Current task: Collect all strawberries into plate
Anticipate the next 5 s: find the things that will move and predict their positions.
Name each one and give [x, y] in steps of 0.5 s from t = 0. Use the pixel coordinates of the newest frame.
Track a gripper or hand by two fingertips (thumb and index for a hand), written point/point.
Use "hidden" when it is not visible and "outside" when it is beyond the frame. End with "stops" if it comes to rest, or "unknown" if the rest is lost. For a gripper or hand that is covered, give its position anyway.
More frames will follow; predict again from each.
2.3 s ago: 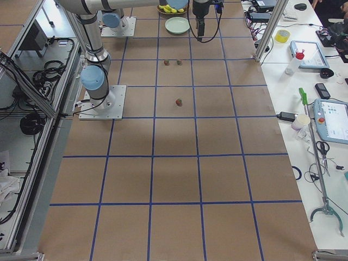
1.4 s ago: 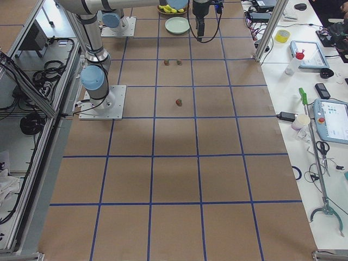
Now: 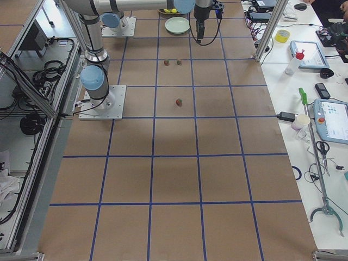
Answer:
red strawberry: [179, 63] [179, 63] [179, 63] [179, 62] [179, 61] [178, 52] [177, 50] stops
robot's left gripper: outside outside/[194, 0] outside outside outside outside outside outside outside outside/[190, 2] [186, 15]/[188, 22]
robot's right gripper: [198, 32]/[199, 43] [195, 40]/[196, 50] [184, 54]/[184, 63] [180, 58]/[180, 65] [180, 58]/[180, 62] [179, 49]/[179, 52] [178, 47]/[178, 51] [179, 42]/[179, 51] [185, 40]/[185, 50] [180, 47]/[180, 57] [168, 56]/[168, 65]

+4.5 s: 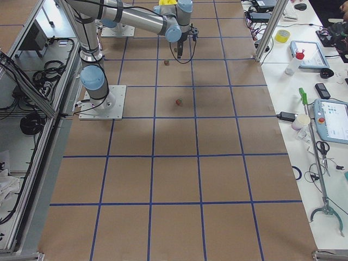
red strawberry: [166, 63] [167, 62] [168, 62] [169, 61] [173, 60] [175, 59] [176, 58] [176, 56] [176, 55] [176, 53] [175, 52]
robot's left gripper: outside/[190, 2] [186, 15]/[188, 22] [184, 25]/[185, 32] [180, 35]/[182, 42] [175, 43]/[177, 50] [176, 45]/[178, 52] [176, 49]/[177, 53] [176, 49]/[176, 52] [179, 45]/[180, 48] [187, 30]/[187, 33] [187, 22]/[187, 24]
robot's right gripper: [181, 47]/[180, 57] [168, 56]/[168, 65] [167, 58]/[167, 66] [169, 60]/[168, 64] [175, 58]/[175, 62] [176, 56]/[176, 60] [176, 55]/[176, 59] [177, 54]/[177, 58] [177, 54]/[177, 57] [177, 50]/[177, 54] [178, 45]/[177, 49]

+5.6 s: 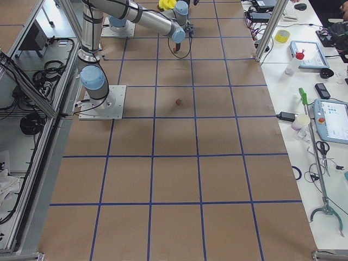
red strawberry: [179, 102] [179, 102] [179, 102] [179, 102] [179, 102] [180, 101] [180, 95] [181, 82] [182, 69] [179, 55] [177, 51]
human hand: [341, 8]/[341, 11] [341, 8]/[341, 11] [341, 8]/[341, 11] [341, 8]/[341, 11] [341, 8]/[341, 11] [341, 8]/[341, 11] [340, 7]/[339, 11] [336, 7]/[335, 11] [332, 7]/[331, 10] stops
robot's left gripper: [183, 21]/[183, 23] [182, 21]/[183, 24] [183, 20]/[183, 26] [180, 31]/[180, 38] [176, 42]/[177, 49] [175, 46]/[176, 53] [173, 48]/[174, 54] [174, 49]/[174, 52] [180, 37]/[180, 39] [183, 22]/[184, 24] [180, 20]/[180, 22]
robot's right gripper: [177, 42]/[177, 50] [185, 46]/[185, 56] [188, 64]/[190, 74] [180, 88]/[182, 99] [178, 96]/[179, 106] [179, 100]/[180, 104] [182, 97]/[183, 101] [186, 84]/[186, 88] [184, 66]/[184, 70] [179, 50]/[179, 54] [177, 47]/[176, 51]

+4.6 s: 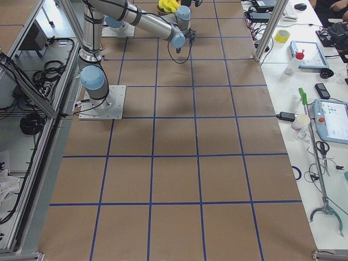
human hand: [332, 5]/[330, 9] [331, 6]/[329, 9] [330, 7]/[328, 10] [329, 8]/[326, 11] [327, 9]/[324, 11] [331, 11]/[328, 14] [335, 14]/[333, 17] [339, 16]/[337, 19] stops
robot's left gripper: [182, 21]/[182, 23] [179, 20]/[180, 22] [179, 18]/[180, 23] [181, 24]/[181, 30] [179, 38]/[180, 45] [176, 45]/[178, 52] [176, 47]/[177, 53] [176, 49]/[177, 52] [179, 46]/[180, 49] [185, 33]/[185, 36] [185, 20]/[185, 23]
robot's right gripper: [178, 48]/[178, 52] [177, 46]/[176, 51] [183, 40]/[182, 50] [186, 41]/[186, 51] [184, 33]/[184, 42] [187, 28]/[187, 38] stops

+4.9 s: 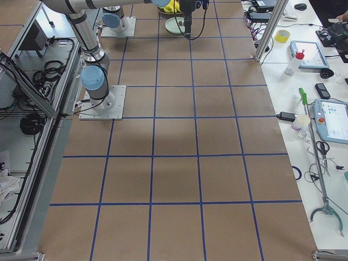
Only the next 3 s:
robot's left gripper: [186, 21]/[185, 24] [180, 21]/[180, 24] [180, 21]/[180, 25] [183, 2]/[182, 9] outside outside outside

